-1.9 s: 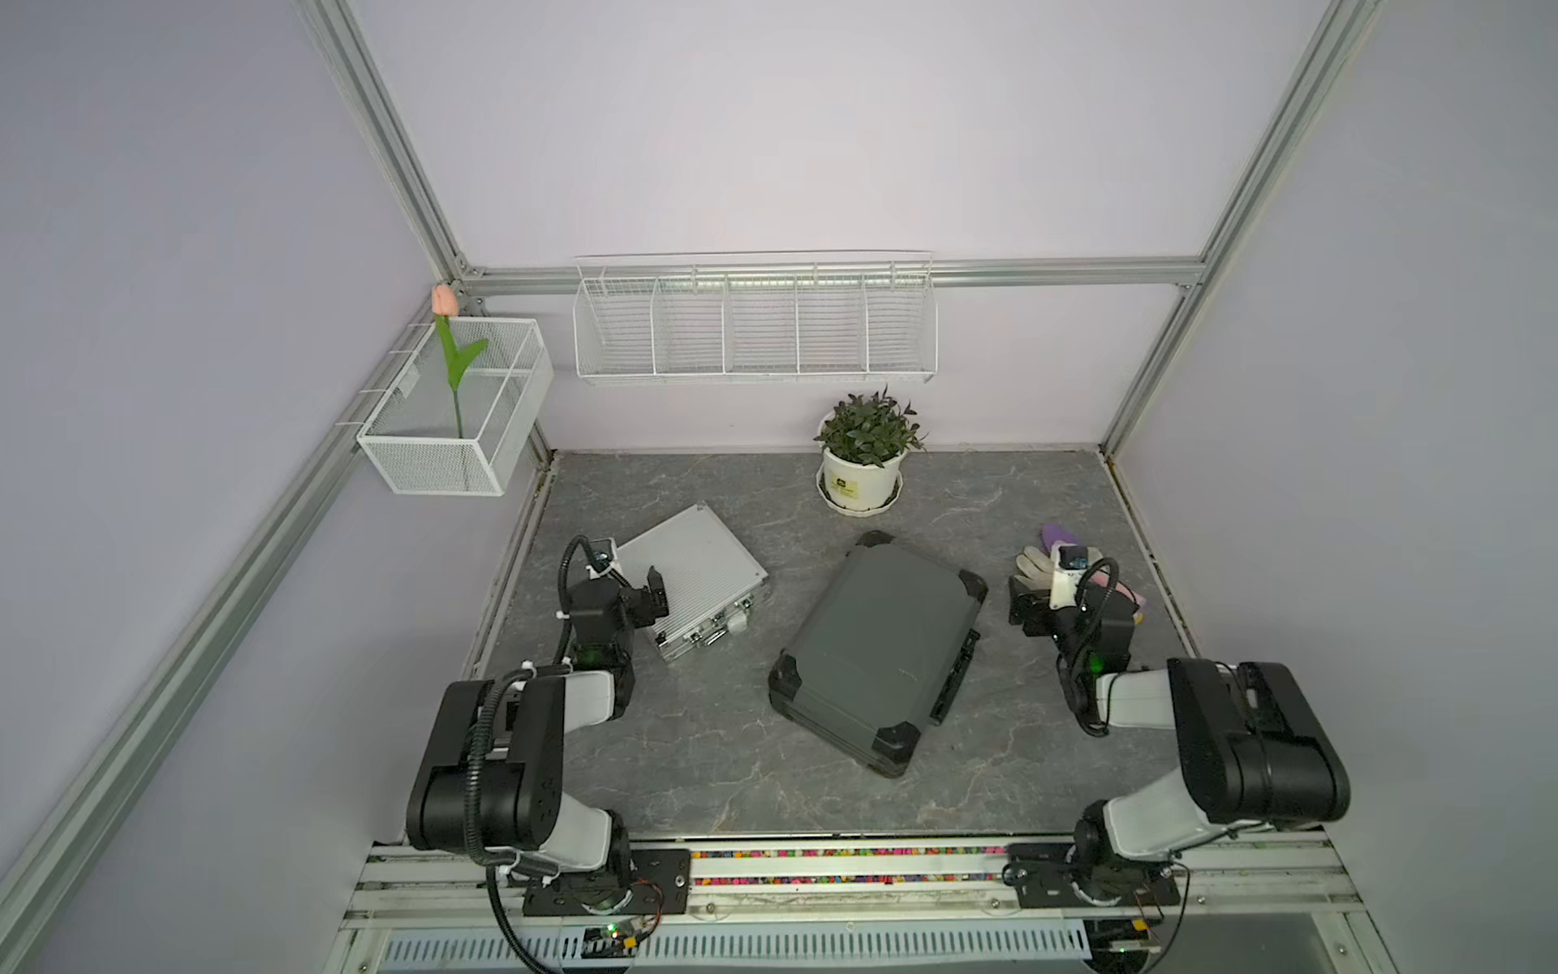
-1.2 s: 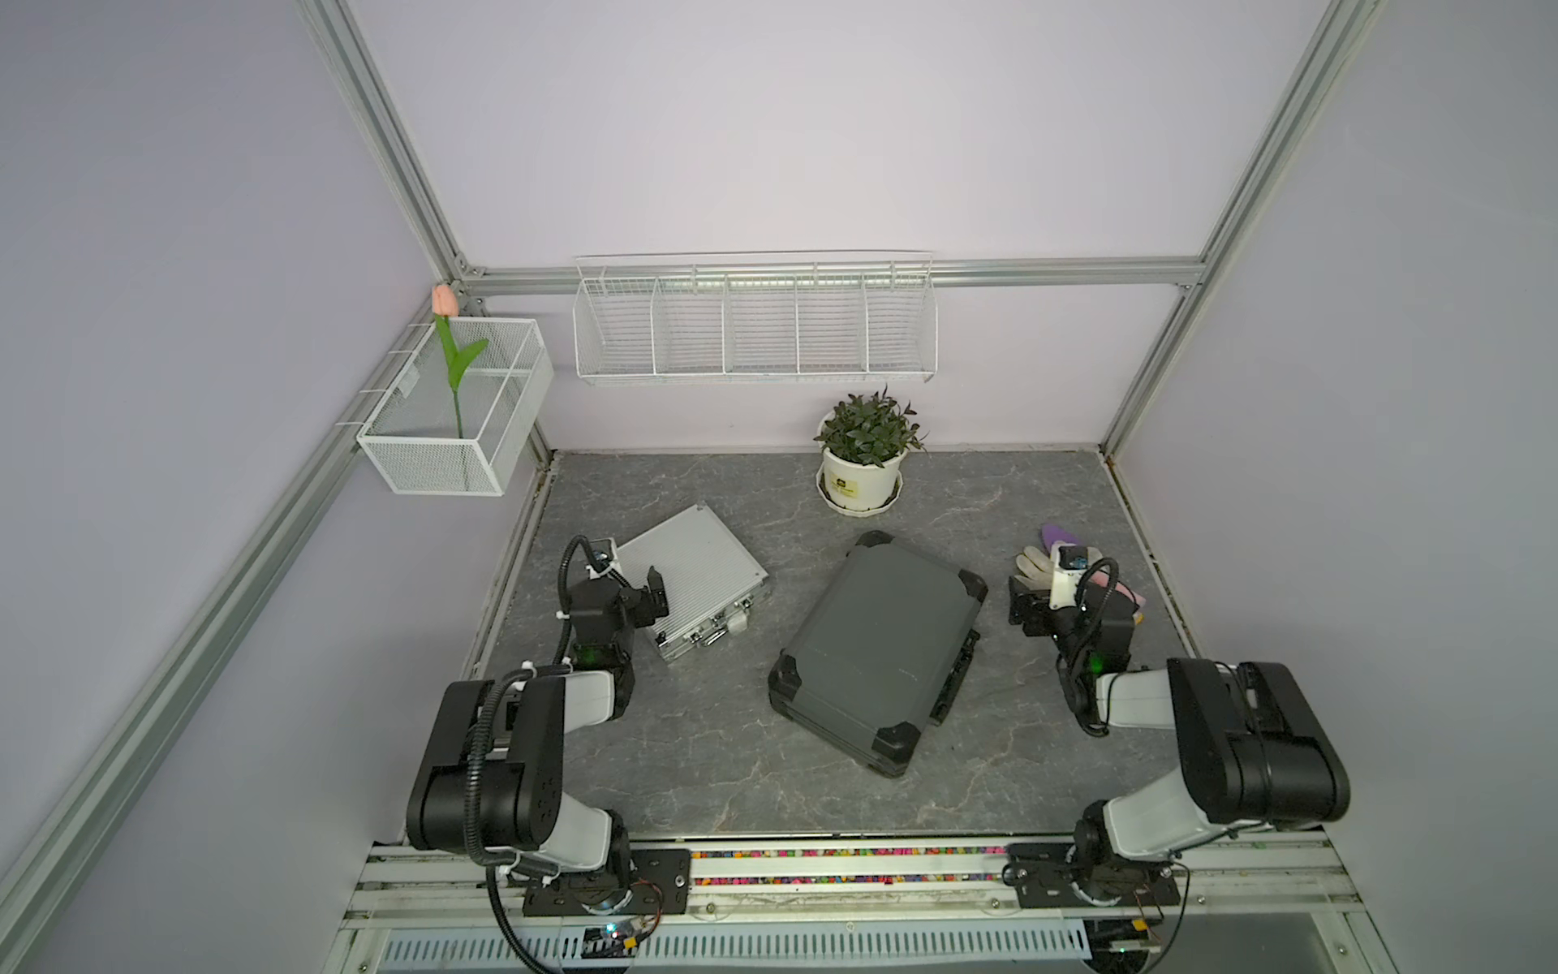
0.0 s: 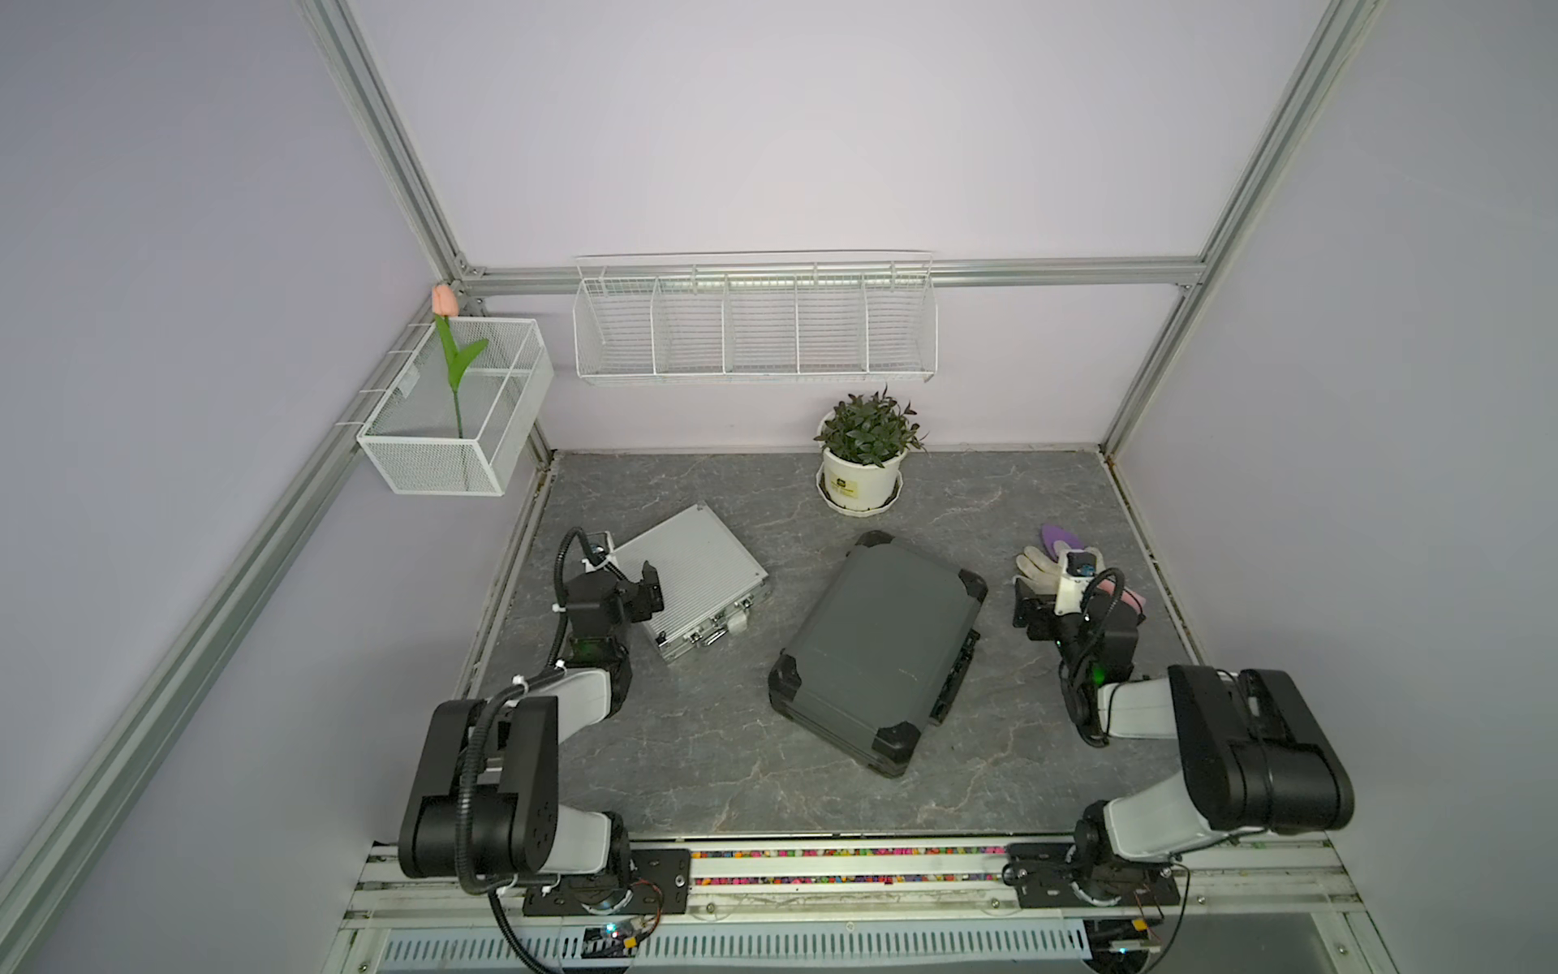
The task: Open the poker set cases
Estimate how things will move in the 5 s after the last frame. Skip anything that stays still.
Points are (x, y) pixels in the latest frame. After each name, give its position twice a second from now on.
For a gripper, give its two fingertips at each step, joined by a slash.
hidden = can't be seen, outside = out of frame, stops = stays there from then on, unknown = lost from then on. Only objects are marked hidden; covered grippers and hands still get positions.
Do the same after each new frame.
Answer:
robot's left gripper: (588, 577)/(646, 567) (552, 550)/(614, 533) (589, 535)/(638, 520) (671, 616)/(712, 605) (718, 702)/(757, 687) (743, 710)/(780, 690) (750, 715)/(787, 692) (755, 723)/(791, 696) (763, 719)/(799, 691) (775, 700)/(811, 673) (781, 703)/(818, 673)
robot's right gripper: (1018, 580)/(1071, 581) (1063, 546)/(1128, 556) (1014, 563)/(1066, 573) (945, 577)/(993, 576) (930, 570)/(979, 567) (915, 567)/(965, 563) (907, 567)/(955, 563) stops

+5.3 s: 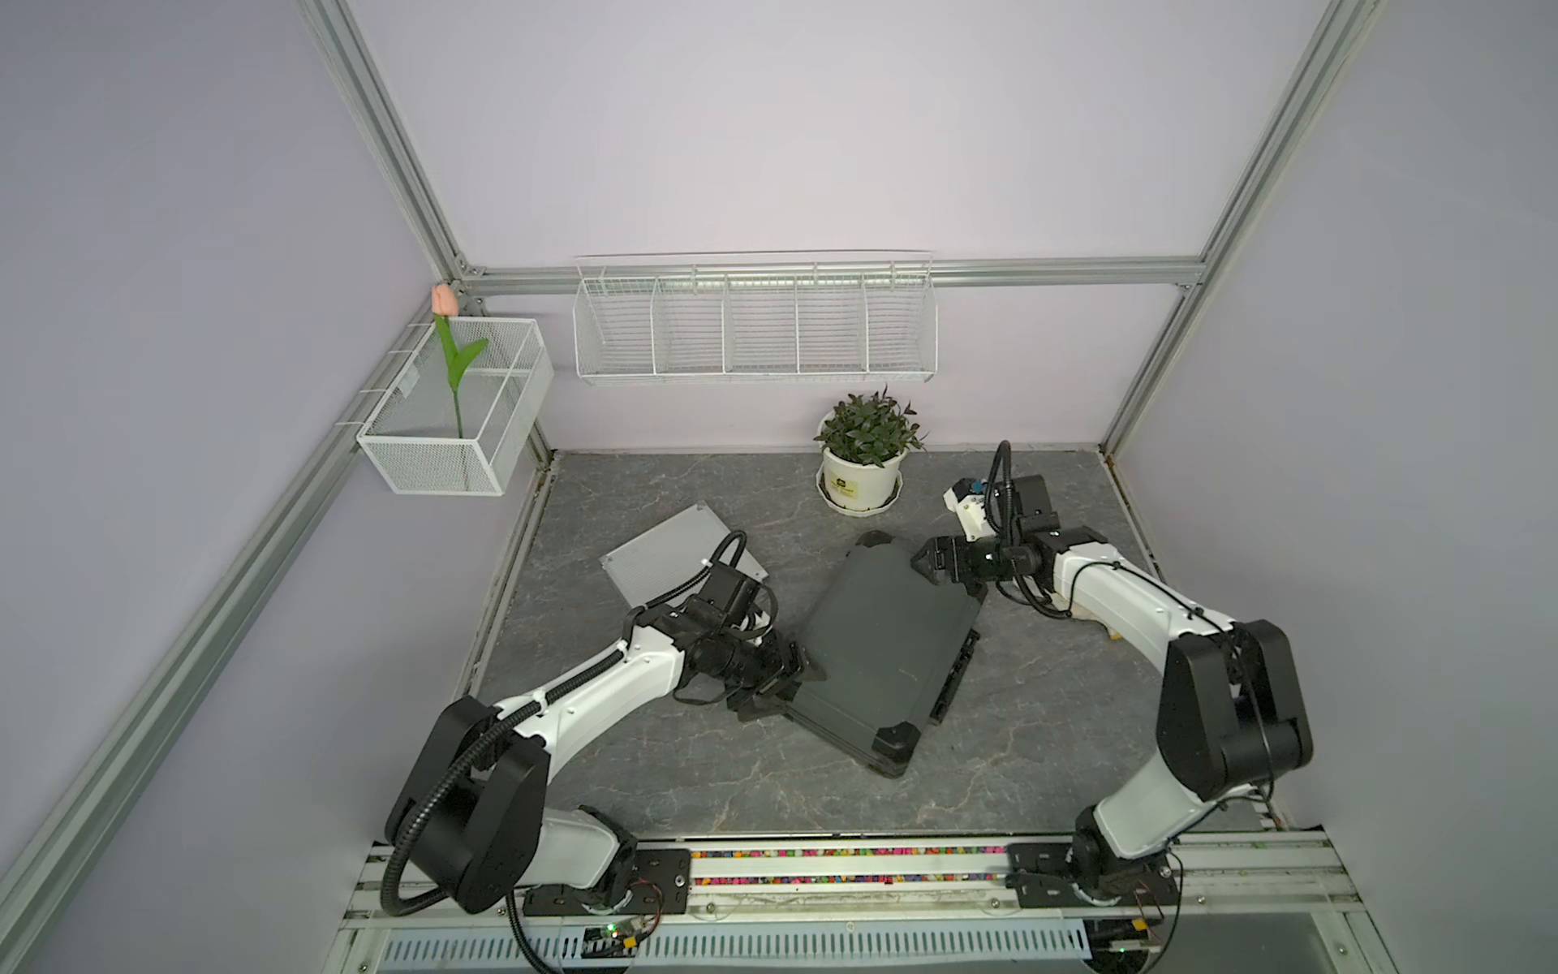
robot's left gripper: (785, 705)/(823, 675) (777, 678)/(816, 648) (759, 638)/(798, 612) (735, 591)/(776, 570) (731, 642)/(769, 614) (745, 663)/(782, 634) (762, 661)/(798, 632) (765, 659)/(804, 631) (760, 658)/(799, 631) (771, 632)/(811, 607) (778, 625)/(818, 601)
robot's right gripper: (912, 568)/(952, 565) (900, 603)/(936, 604) (894, 616)/(928, 618) (940, 623)/(985, 636) (953, 611)/(1000, 625) (939, 542)/(987, 551) (926, 563)/(966, 574) (934, 593)/(971, 603) (946, 645)/(985, 656) (955, 665)/(994, 683) (959, 660)/(998, 681)

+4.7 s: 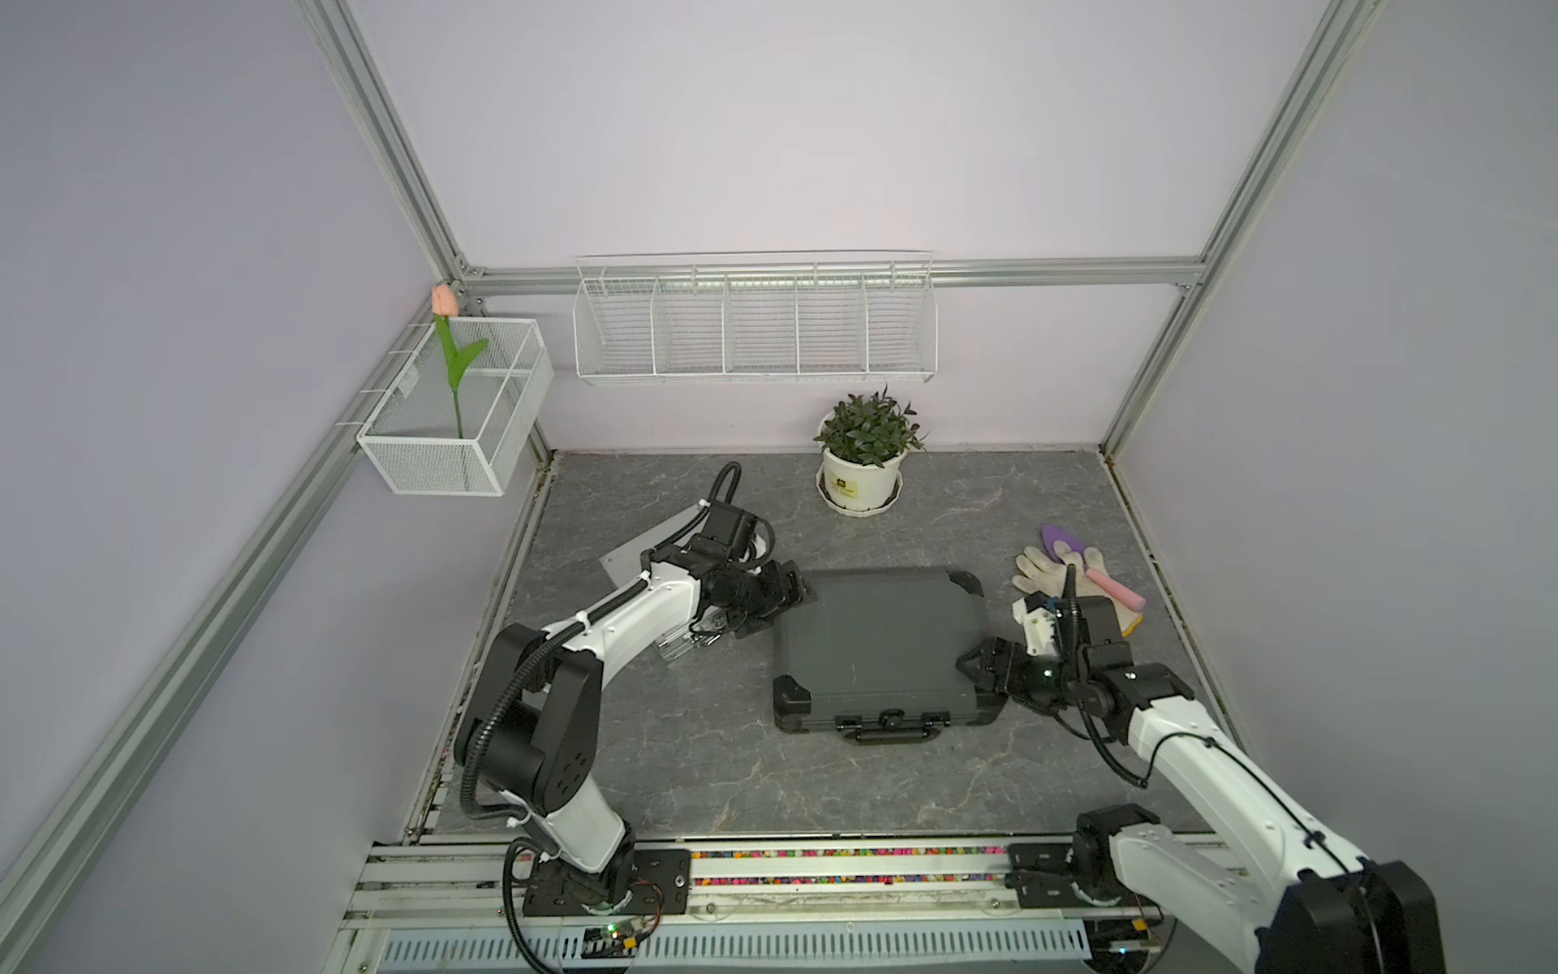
large dark grey poker case: (886, 650) (889, 650) (897, 650) (918, 650) (919, 650) (920, 650) (920, 650) (920, 650) (914, 644) stops
robot's left gripper: (778, 622)/(818, 599) (778, 634)/(818, 609) (787, 643)/(828, 618) (809, 641)/(851, 618) (811, 640)/(855, 617) (808, 624)/(852, 603) (784, 656)/(828, 636) (781, 675)/(824, 654) (778, 685)/(820, 665) (781, 685)/(823, 667) (764, 665)/(811, 652)
robot's right gripper: (958, 665)/(997, 683) (960, 663)/(999, 684) (969, 673)/(1009, 695) (983, 667)/(1031, 696) (1001, 673)/(1046, 703) (999, 690)/(1045, 722) (962, 731)/(1006, 750) (945, 718)/(982, 725) (934, 715)/(967, 719) stops

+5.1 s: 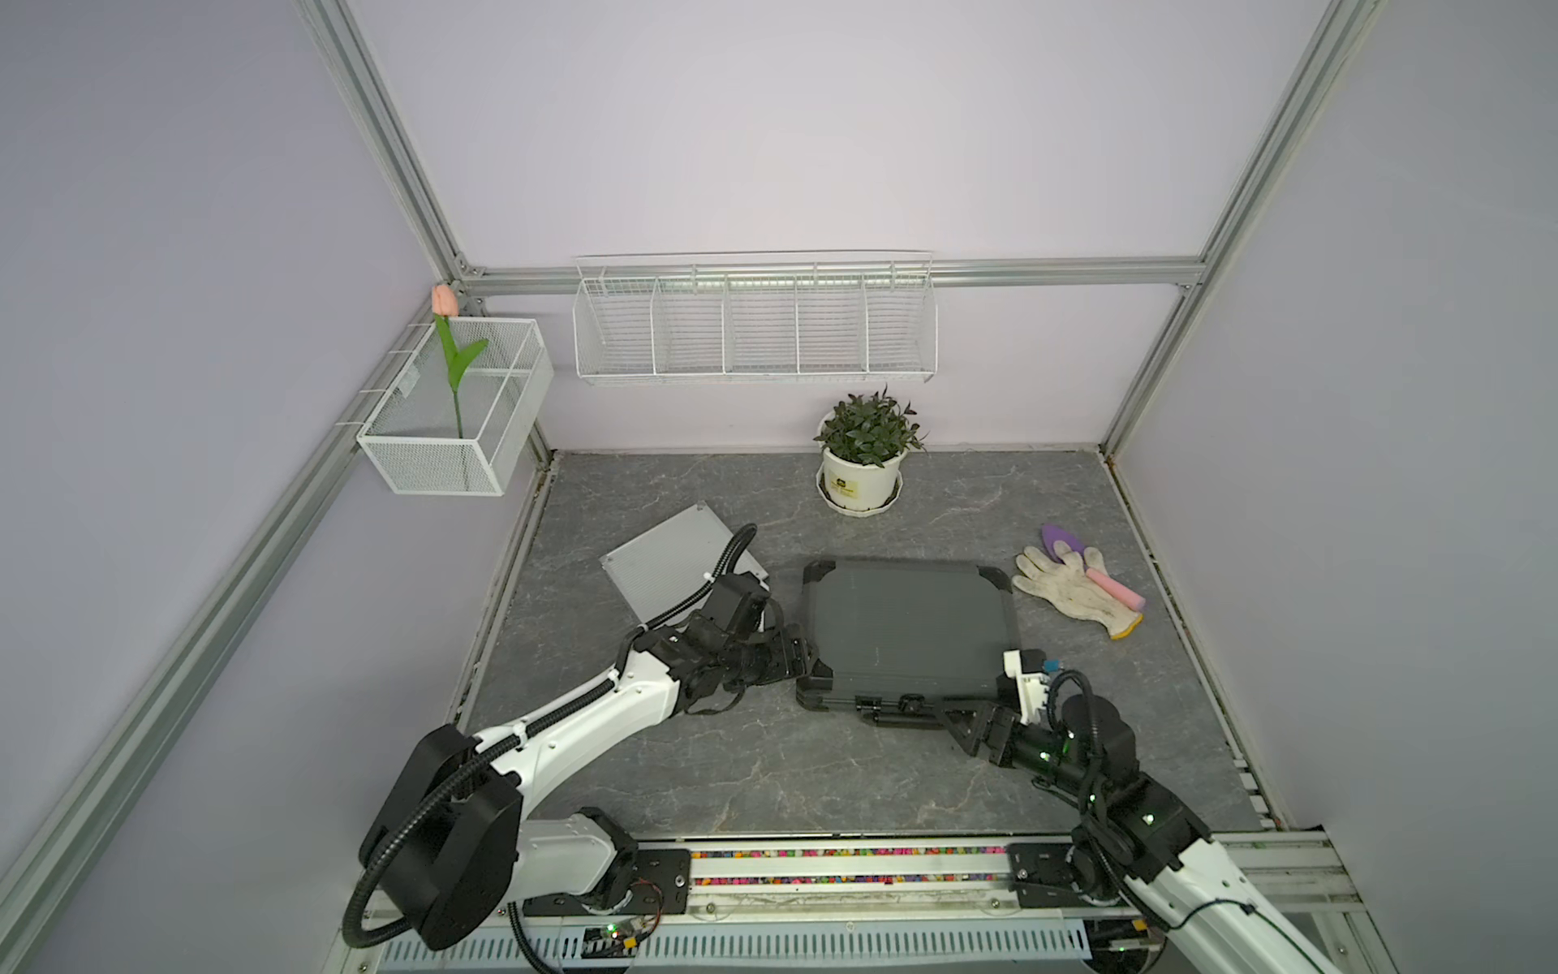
robot's left gripper: (769, 666)/(815, 653) (796, 664)/(839, 650) (799, 664)/(841, 647) (801, 663)/(842, 645) (811, 653)/(850, 635) (812, 654)/(851, 636) (788, 659)/(835, 654) (798, 630)/(838, 669) (873, 681)/(891, 737) (911, 674)/(924, 728) (922, 678)/(929, 703)

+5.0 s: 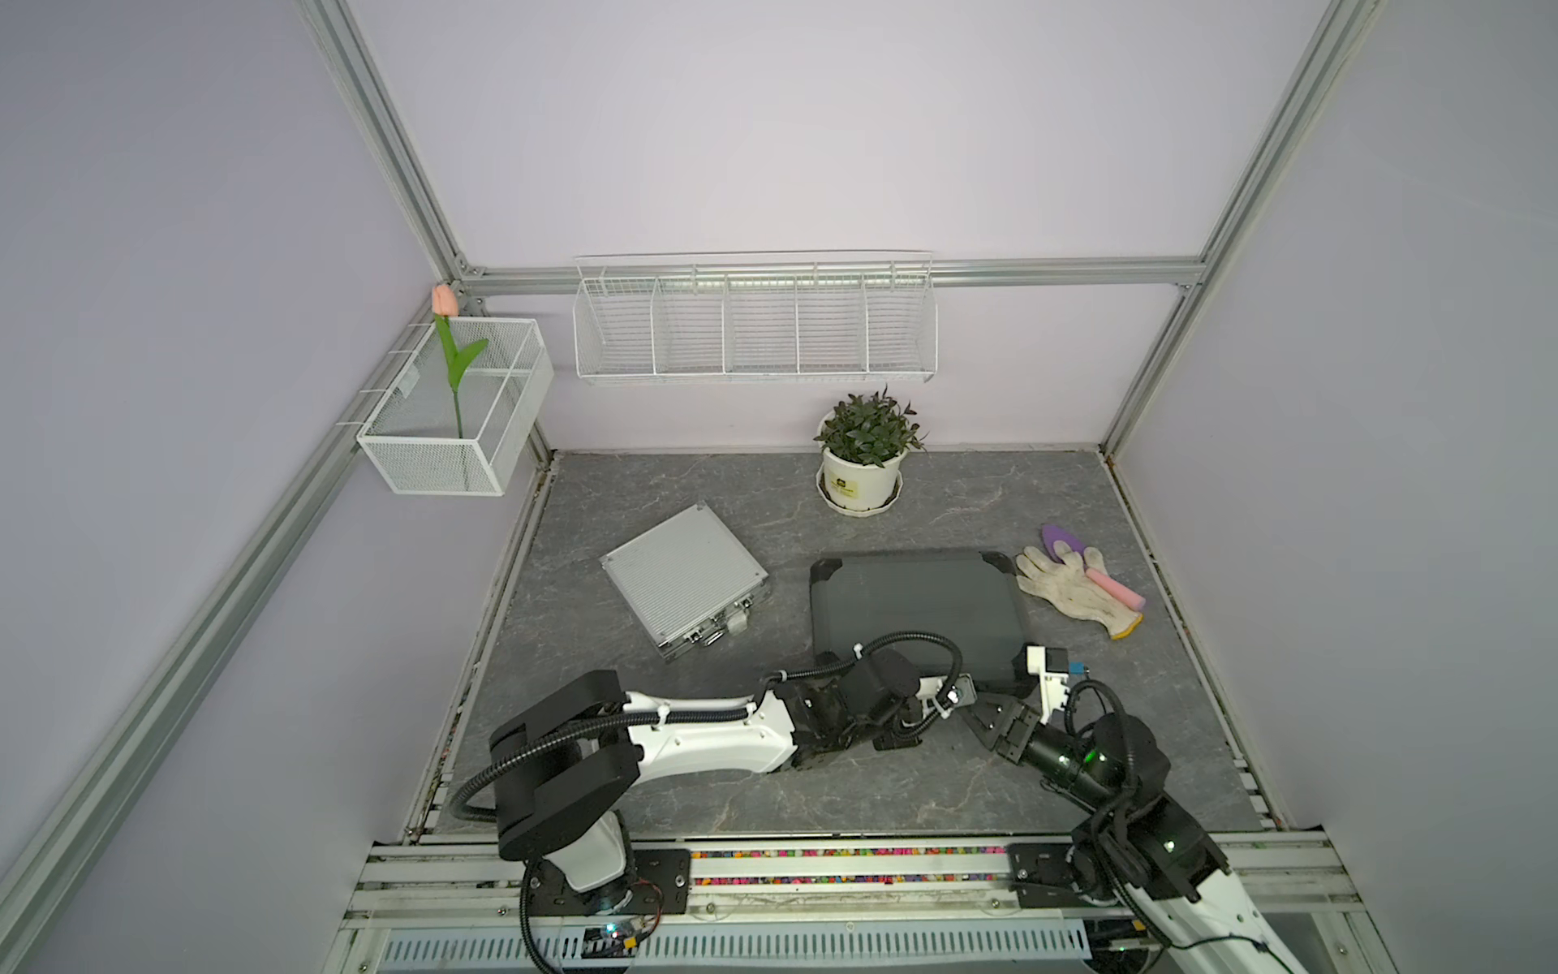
large dark grey poker case: (920, 631) (918, 628) (901, 636) (897, 629) stops
robot's left gripper: (922, 678)/(929, 703) (923, 690)/(925, 704) (894, 700)/(894, 713) (891, 680)/(890, 691) (880, 684)/(880, 696) stops
robot's right gripper: (950, 696)/(961, 703) (955, 707)/(972, 720) (979, 743)/(1008, 764) (984, 700)/(1026, 708) (960, 681)/(998, 633) (962, 681)/(986, 610) (960, 694)/(968, 617) (948, 721)/(942, 640) (907, 734)/(897, 655) (893, 720)/(890, 645) (891, 719)/(888, 651)

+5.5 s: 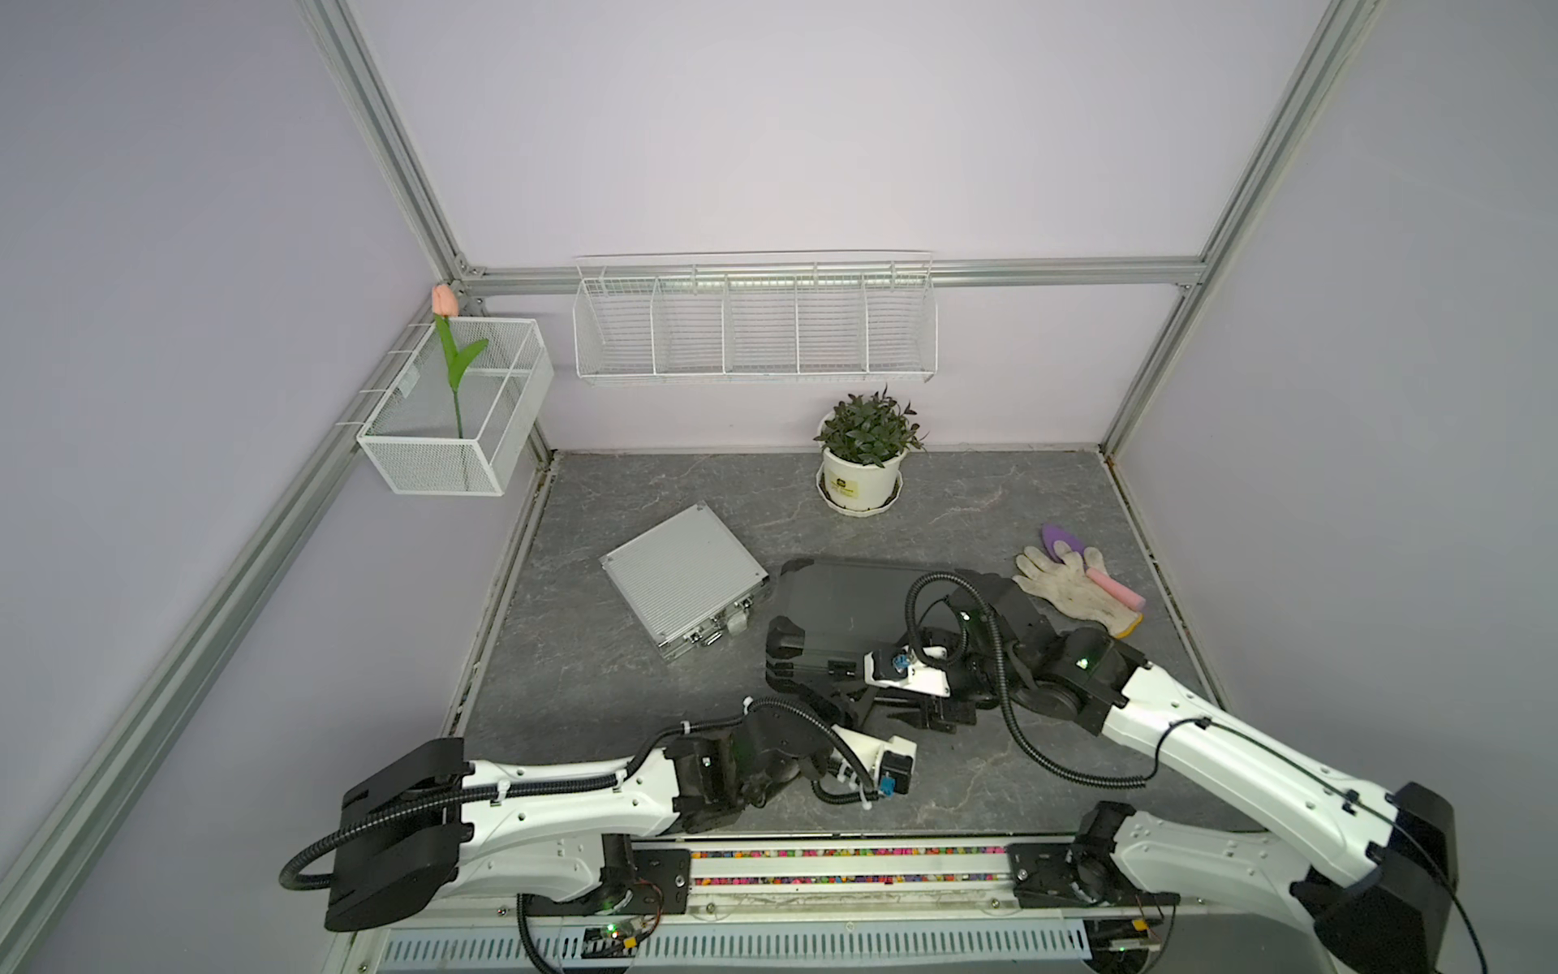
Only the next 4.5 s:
large dark grey poker case: (886, 633) (886, 636) (886, 636) (886, 636) (886, 636) (886, 636) (890, 637) (903, 641) (924, 646) (942, 650)
robot's left gripper: (876, 681)/(875, 692) (876, 686)/(875, 697) (877, 688)/(876, 698) (877, 687)/(876, 698) (877, 687)/(876, 698) (877, 688)/(876, 698) (883, 692)/(882, 703) (897, 707)/(896, 718) (932, 716)/(931, 727) (956, 730)/(955, 741)
robot's right gripper: (890, 715)/(888, 657) (891, 715)/(888, 670) (891, 721)/(887, 685) (891, 726)/(886, 682) (908, 739)/(908, 661) (917, 702)/(939, 631) (937, 630)/(993, 581) (988, 620)/(1052, 619) (1014, 630)/(1076, 634) (1048, 641)/(1113, 651)

